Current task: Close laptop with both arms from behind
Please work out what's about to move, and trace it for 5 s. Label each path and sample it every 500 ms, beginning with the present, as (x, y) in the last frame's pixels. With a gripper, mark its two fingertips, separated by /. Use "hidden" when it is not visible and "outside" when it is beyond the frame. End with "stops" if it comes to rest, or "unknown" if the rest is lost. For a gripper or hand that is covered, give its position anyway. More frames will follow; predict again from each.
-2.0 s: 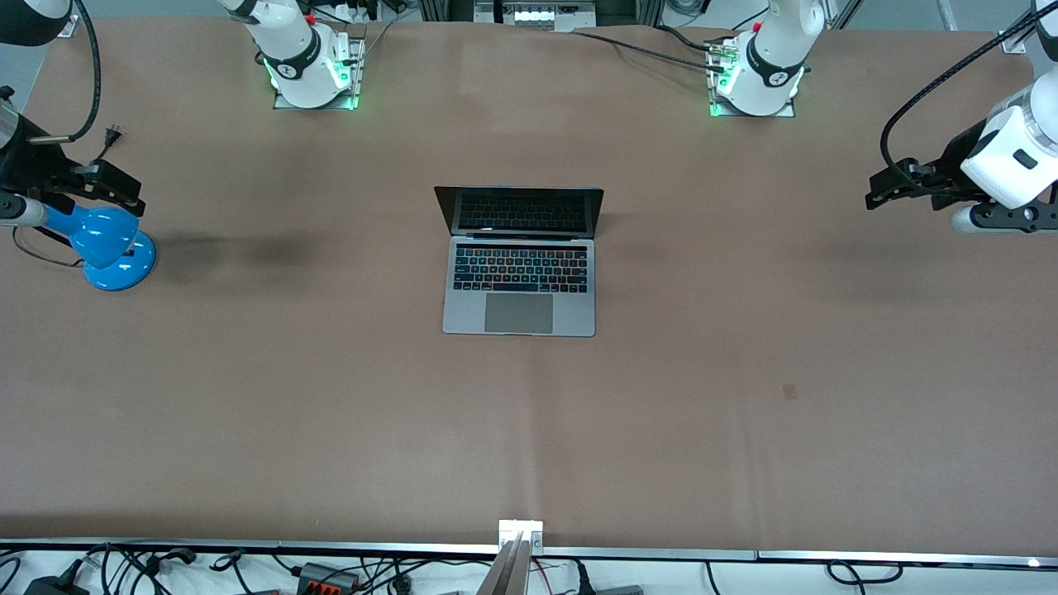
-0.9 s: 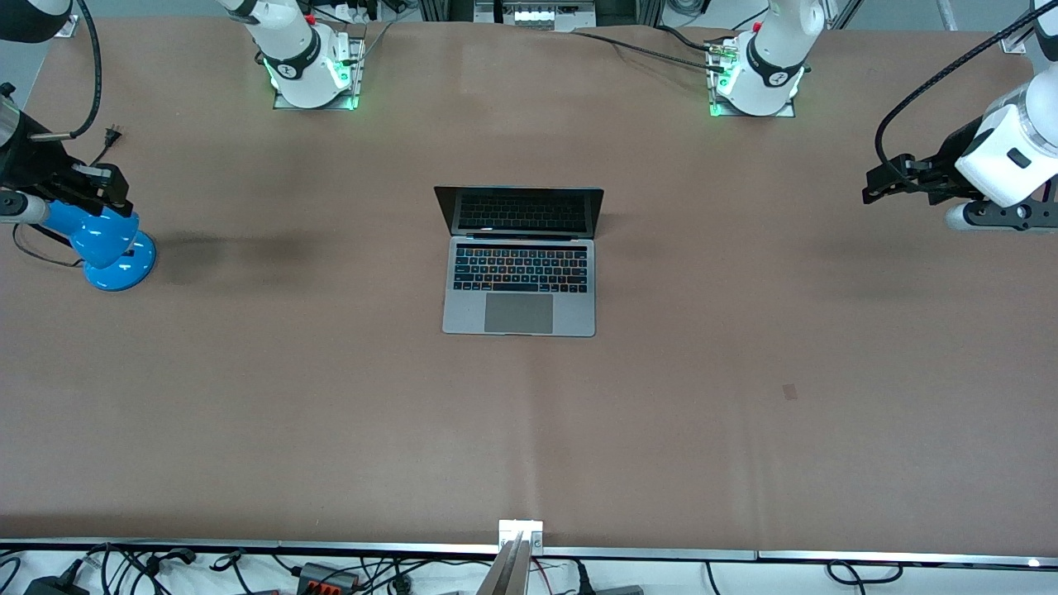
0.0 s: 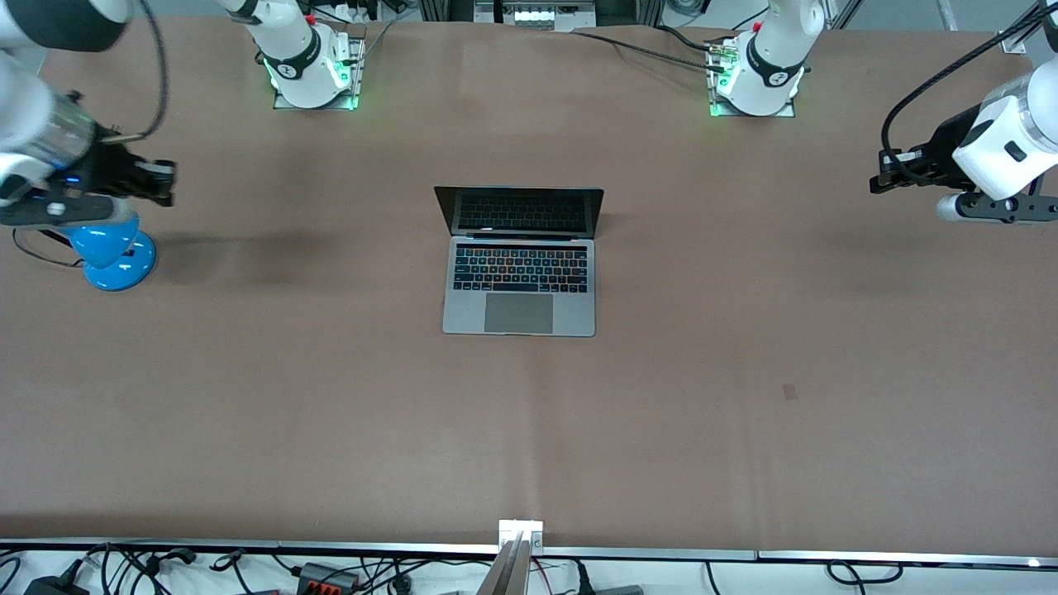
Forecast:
silver laptop: (519, 261) (519, 261) (519, 261) (519, 261) (519, 261) (519, 266) (519, 276) (519, 284) stops
robot's left gripper: (873, 188)/(873, 188) (756, 180)/(757, 180) (640, 187)/(640, 187) (610, 177)/(611, 177) (590, 158)/(590, 158) (580, 180)/(581, 180) (584, 200)/(584, 200) (588, 229)/(588, 229) (589, 251)/(589, 251) (589, 268)/(589, 268) (592, 279)/(592, 279)
robot's right gripper: (166, 201)/(167, 201) (292, 195)/(292, 195) (396, 162)/(396, 162) (440, 154)/(441, 154) (450, 159)/(451, 159) (463, 179)/(463, 179) (468, 197)/(468, 197) (467, 232)/(468, 232) (466, 263)/(467, 263) (470, 279)/(471, 279) (470, 291)/(470, 291)

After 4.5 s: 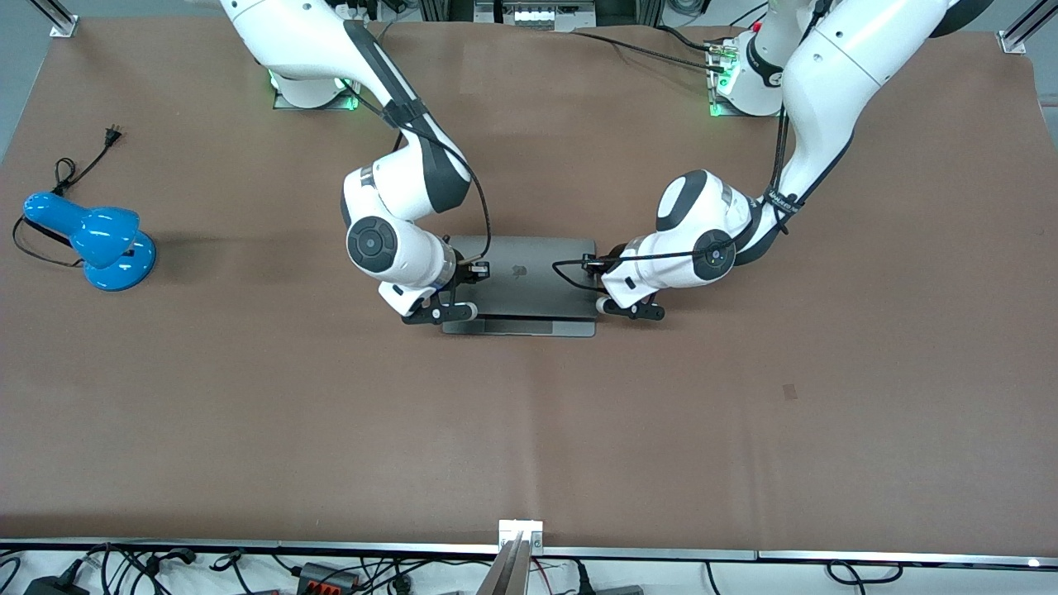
robot's left gripper: (589, 269)/(589, 269) (592, 280)/(592, 280) (591, 283)/(591, 283) (592, 285)/(592, 285) (622, 273)/(623, 273) (729, 250)/(730, 250) (865, 194)/(868, 194) (860, 196)/(875, 196) (848, 197)/(902, 197) (848, 197)/(909, 195) (845, 190)/(906, 187)
robot's right gripper: (471, 279)/(471, 279) (470, 292)/(470, 292) (466, 296)/(467, 296) (467, 297)/(467, 297) (446, 318)/(447, 318) (369, 320)/(381, 320) (284, 313)/(334, 314) (189, 311)/(246, 316) (124, 310)/(182, 317) (62, 295)/(125, 298) (58, 254)/(124, 258)

